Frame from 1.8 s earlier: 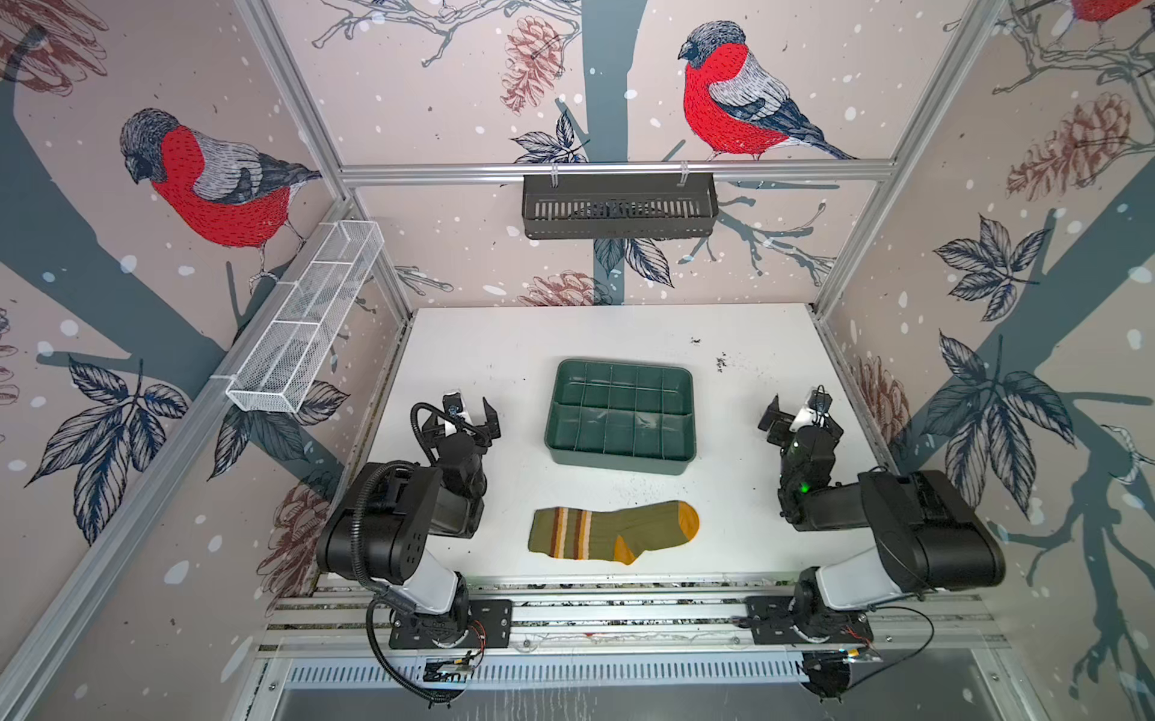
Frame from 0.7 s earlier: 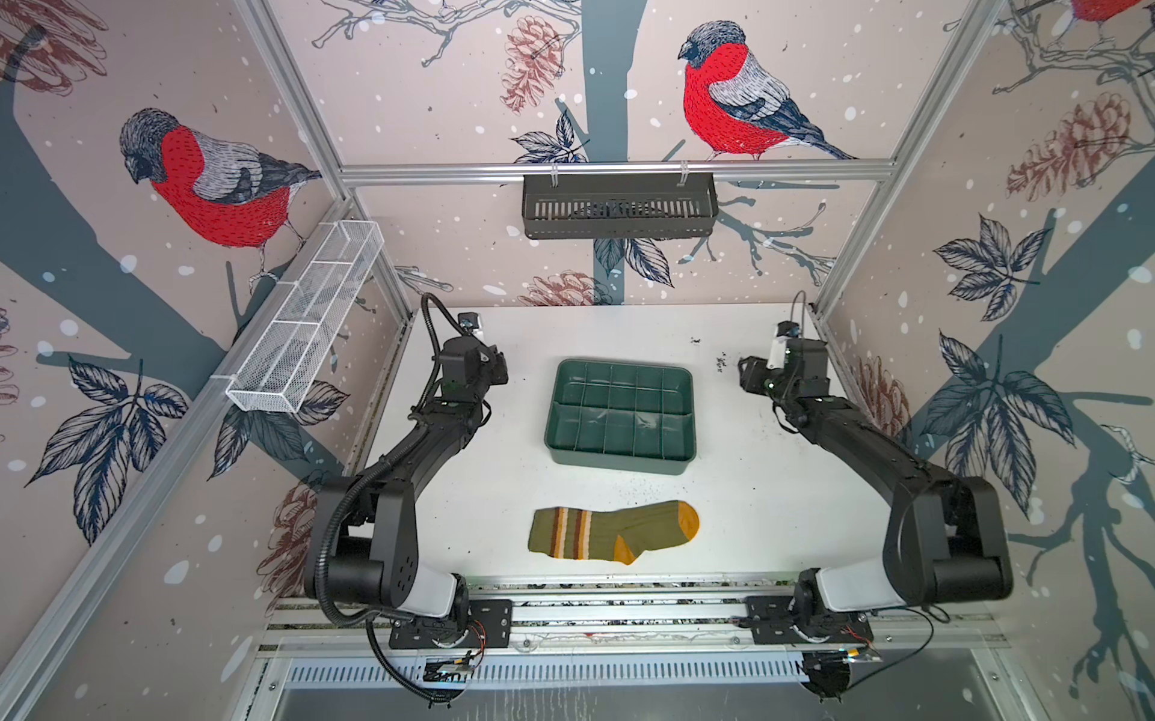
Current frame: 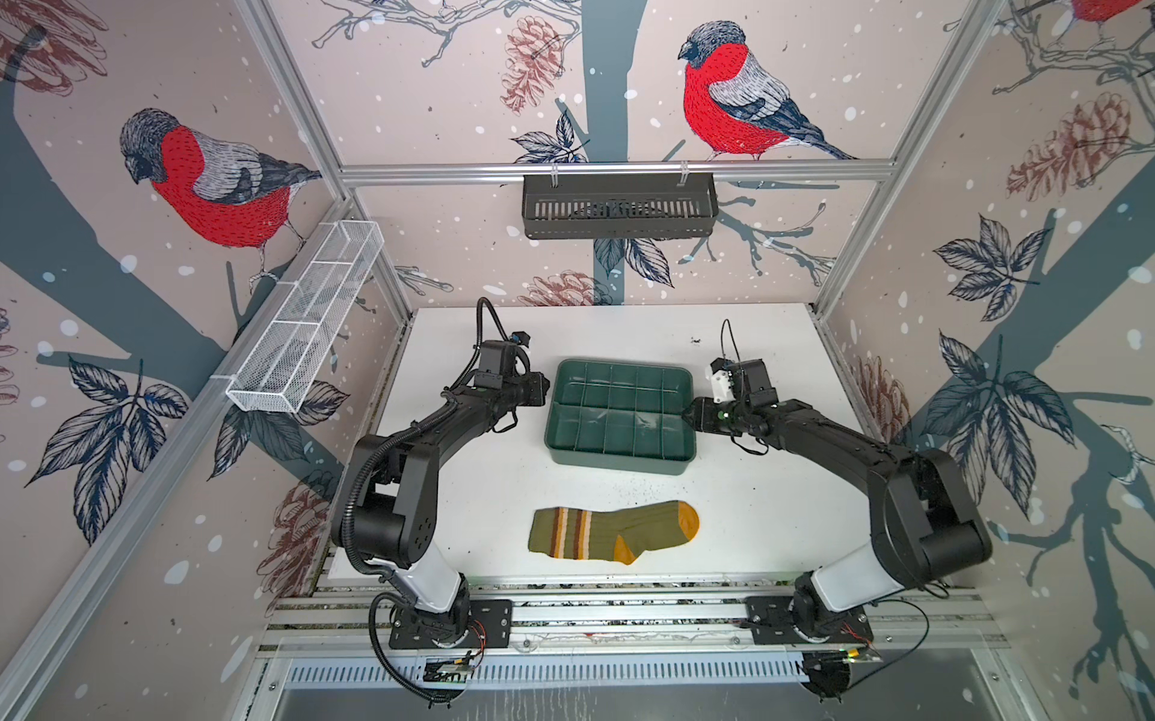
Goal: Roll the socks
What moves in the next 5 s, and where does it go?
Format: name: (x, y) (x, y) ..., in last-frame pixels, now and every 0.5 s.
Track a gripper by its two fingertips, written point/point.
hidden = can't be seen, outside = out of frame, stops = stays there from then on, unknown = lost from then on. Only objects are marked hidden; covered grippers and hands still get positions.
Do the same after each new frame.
green compartment tray: (621, 415) (621, 410) (620, 402) (616, 391) stops
olive and orange striped sock: (614, 532) (614, 532) (614, 532) (614, 532) (614, 532) (614, 532) (615, 528) (623, 513) (630, 497) (620, 486) (616, 485)
robot's left gripper: (540, 383)/(548, 383) (552, 388)/(559, 388) (554, 376)/(556, 376) (554, 359)/(555, 359) (536, 349)/(546, 350) (545, 433)/(555, 433) (539, 512)/(549, 512) (552, 532)/(560, 531) (565, 497)/(573, 496) (553, 481)/(568, 480) (542, 473)/(558, 471)
robot's right gripper: (683, 415)/(698, 417) (684, 413)/(692, 414) (684, 399)/(685, 399) (680, 376)/(682, 377) (694, 368)/(713, 370) (684, 473)/(696, 471) (674, 522)/(683, 520) (672, 533)/(681, 531) (681, 495)/(690, 495) (676, 461)/(691, 462) (676, 443)/(688, 444)

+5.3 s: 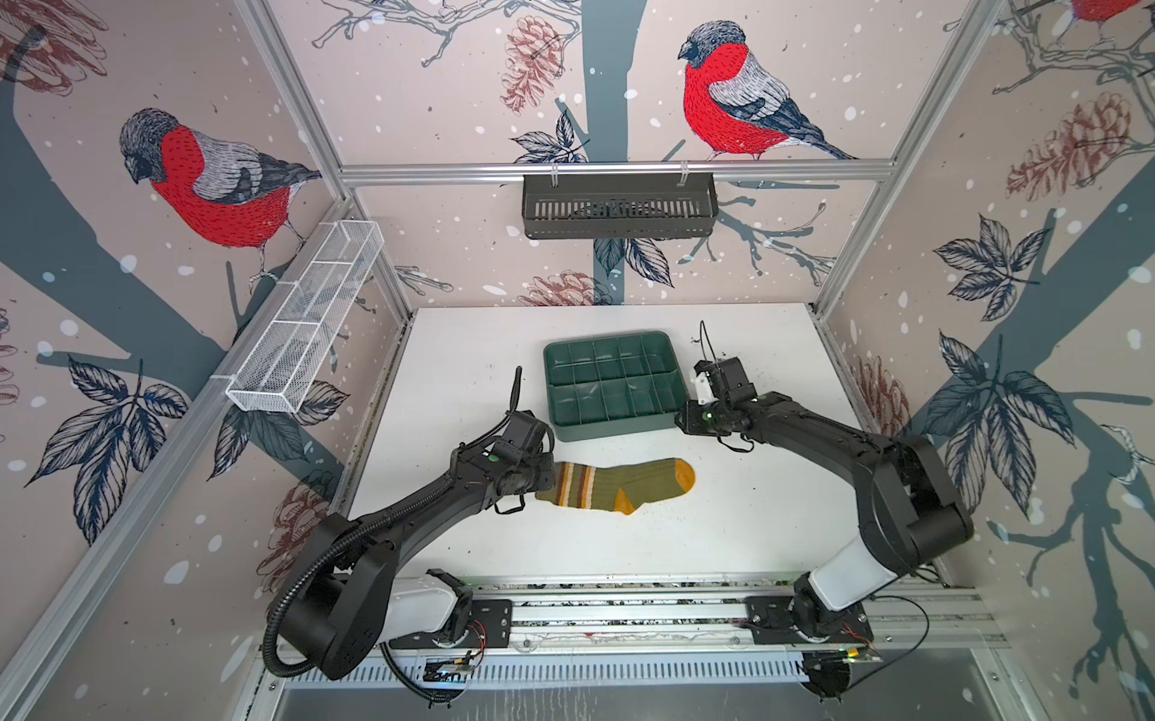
robot's left gripper: (535, 474)/(552, 472) (530, 481)/(547, 478) (530, 485)/(547, 482) (532, 484)/(546, 482) (539, 484)/(549, 482) (546, 481)/(548, 481) (557, 473)/(558, 472) (573, 472)/(574, 472) (582, 474)/(586, 473) (583, 483)/(586, 483) (584, 483)/(586, 483)
robot's right gripper: (675, 420)/(687, 421) (660, 422)/(673, 419) (626, 476)/(634, 473) (606, 485)/(613, 482) (598, 490)/(604, 488) (598, 493)/(603, 491) (597, 492)/(601, 490) (595, 491)/(599, 489) (596, 490)/(599, 489) (596, 490)/(600, 488) (593, 476)/(597, 475)

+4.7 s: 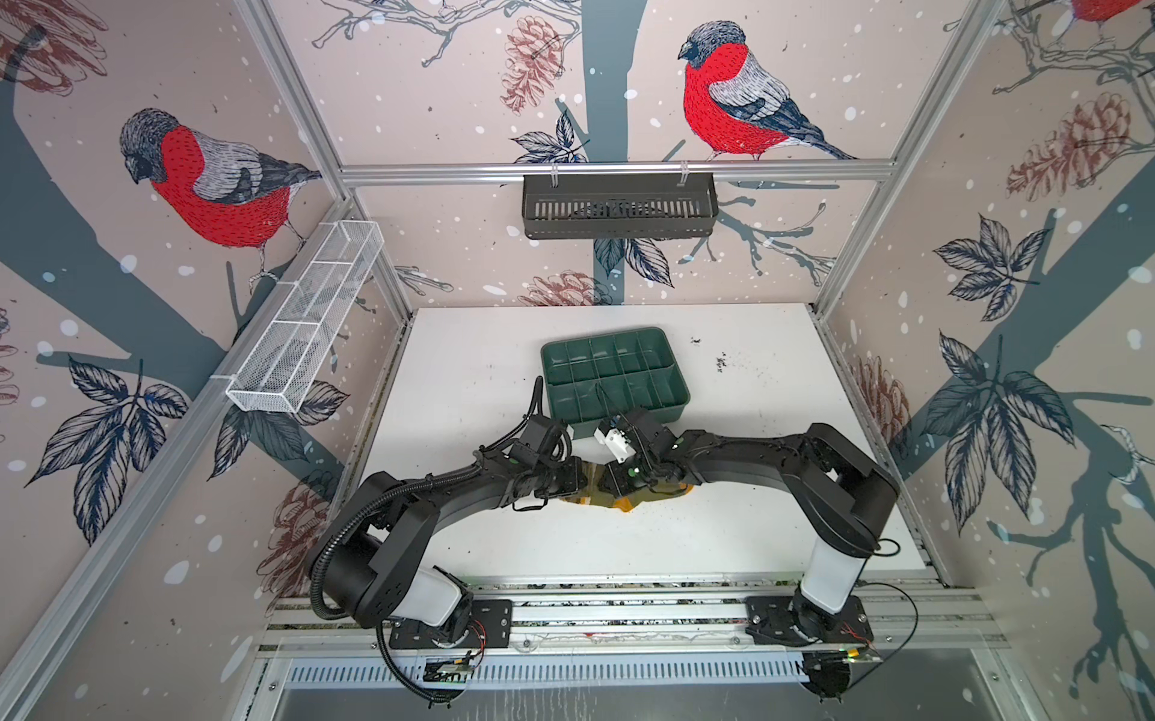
robot's left gripper: (584, 482)/(586, 482) (584, 483)/(586, 483) (585, 483)/(587, 482) (586, 483)/(587, 482) (582, 466)/(591, 464) (560, 480)/(572, 477) (562, 484)/(575, 481) (568, 488)/(575, 486) (573, 484)/(575, 484) (566, 476)/(567, 476) (574, 472)/(576, 472)
robot's right gripper: (599, 487)/(602, 486) (589, 473)/(592, 472) (582, 470)/(585, 469) (583, 472)/(587, 471) (586, 473)/(589, 472) (586, 473)/(589, 472) (587, 474)/(590, 473) (587, 474)/(590, 473) (586, 474)/(590, 473) (604, 469)/(609, 467) (609, 480)/(613, 479)

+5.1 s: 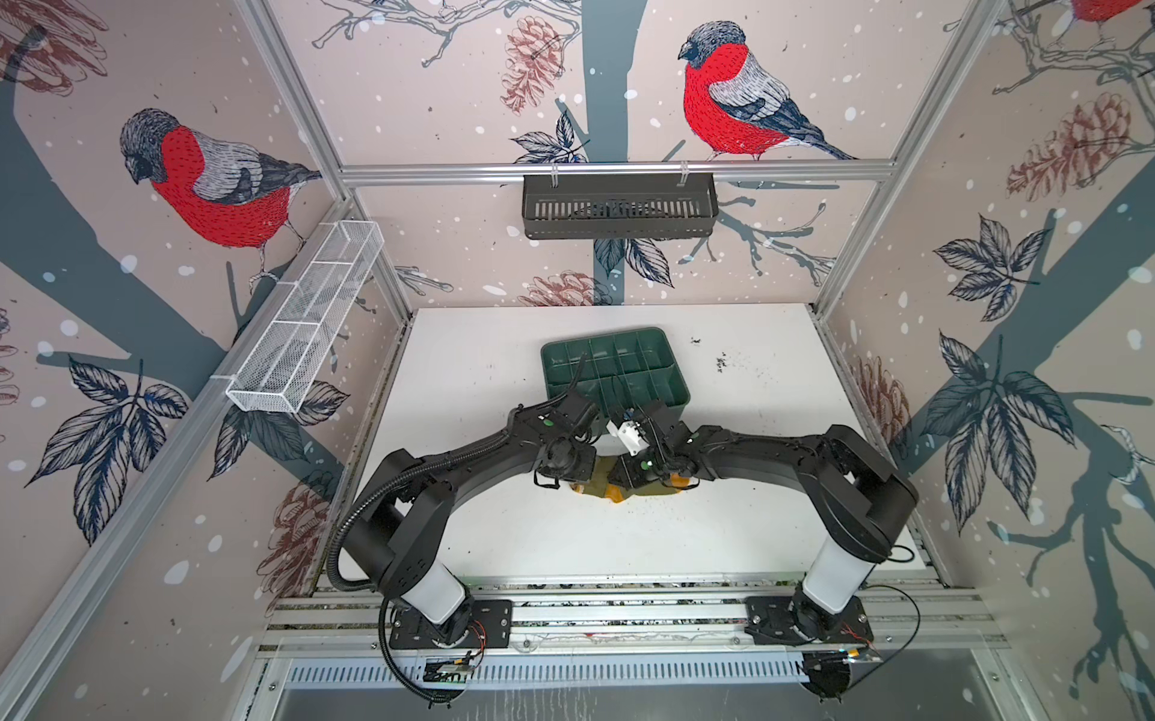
robot's left gripper: (578, 470)/(580, 471) (586, 470)/(587, 470) (590, 475)/(591, 475) (595, 476)/(603, 478) (603, 476)/(611, 477) (608, 477)/(615, 478) (609, 476)/(615, 477) (610, 476)/(616, 477) (613, 478)/(619, 479) (625, 484)/(631, 486) (626, 489)/(633, 490)
robot's right gripper: (608, 480)/(612, 479) (610, 476)/(613, 475) (606, 470)/(609, 469) (607, 471)/(609, 471) (609, 473)/(611, 472) (615, 471)/(618, 471) (622, 487)/(624, 486) (612, 493)/(614, 493) (633, 480)/(635, 480) (637, 482)/(639, 482) (635, 469)/(637, 469)

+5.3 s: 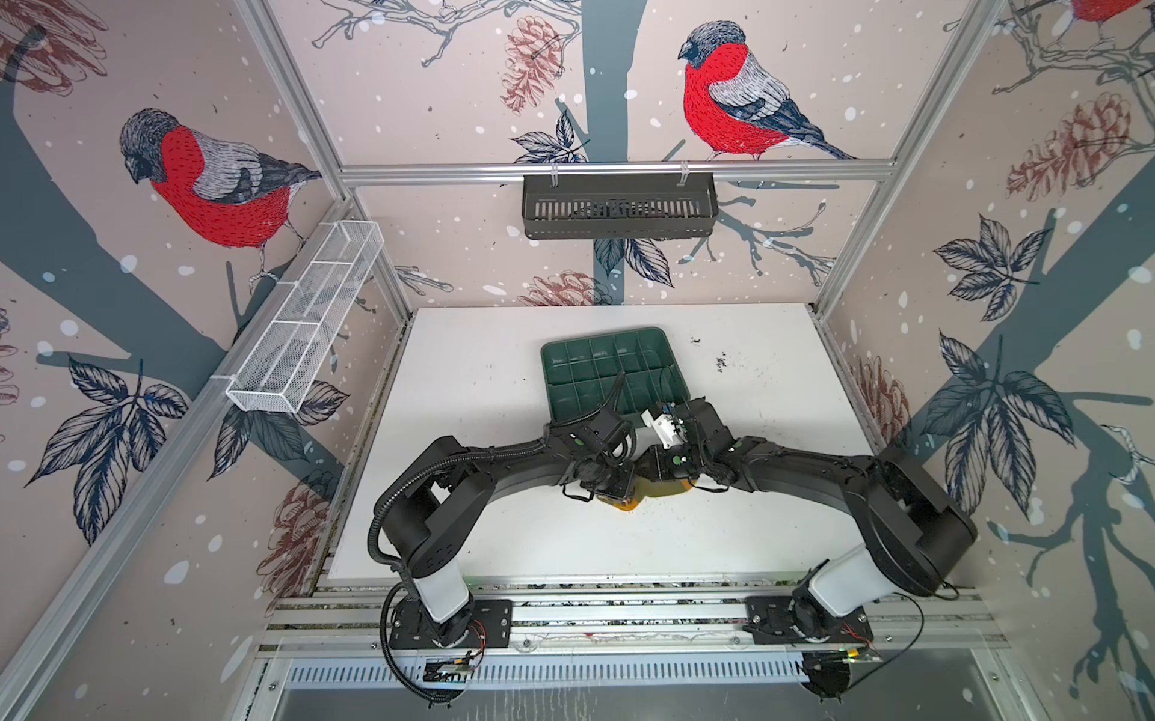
robot's left gripper: (627, 490)/(634, 492) (628, 491)/(635, 492) (623, 480)/(633, 482) (594, 476)/(607, 476) (597, 484)/(614, 483) (607, 484)/(624, 483) (611, 490)/(614, 490) (606, 477)/(608, 477) (604, 479)/(606, 479) (606, 475)/(609, 475) (611, 472)/(620, 474)

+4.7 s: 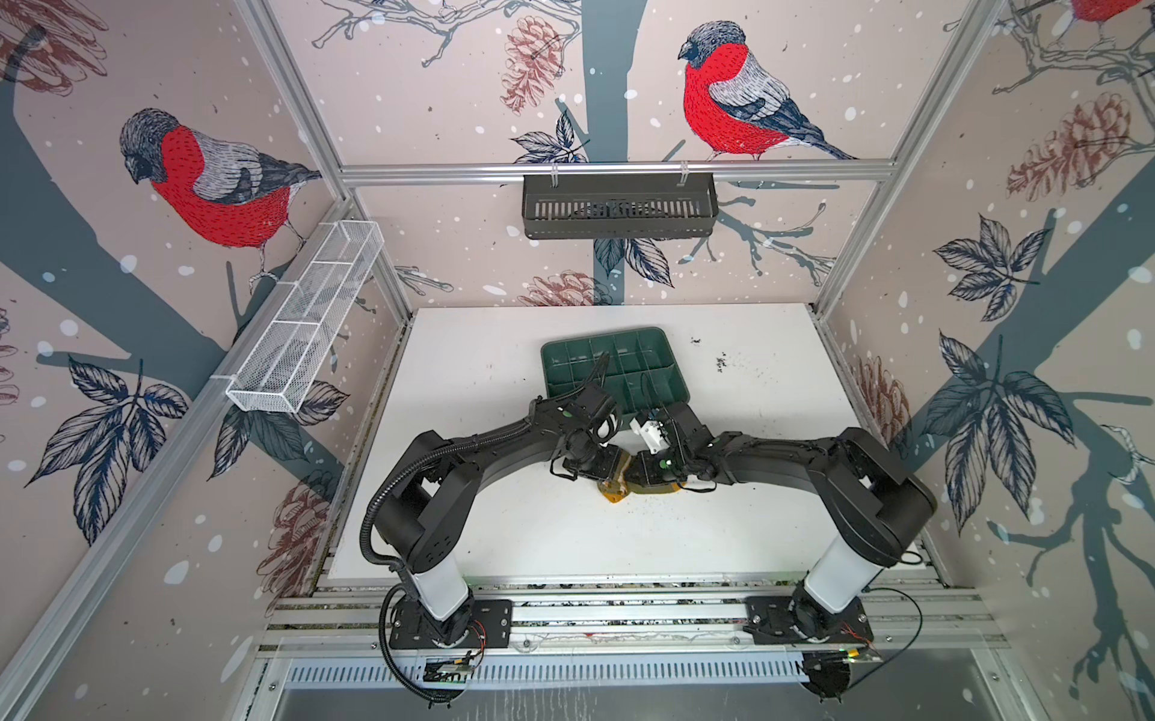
olive and orange striped sock: (635, 474) (639, 474) (640, 474) (643, 473) (647, 472) (650, 472) (652, 472) stops
robot's left gripper: (609, 474)/(612, 475) (614, 471)/(627, 474) (624, 469)/(631, 471) (631, 475)/(634, 475) (634, 477)/(636, 477) (633, 478)/(634, 478) (632, 475)/(633, 476) (640, 470)/(641, 471) (650, 471)/(651, 472) stops
robot's right gripper: (624, 477)/(628, 476) (623, 478)/(627, 477) (622, 478)/(626, 478) (624, 477)/(629, 477) (630, 476)/(641, 475) (636, 475)/(650, 475) (652, 462)/(662, 463) (663, 469)/(670, 469) (662, 468)/(668, 468) (663, 469)/(669, 470) (667, 457)/(673, 458)

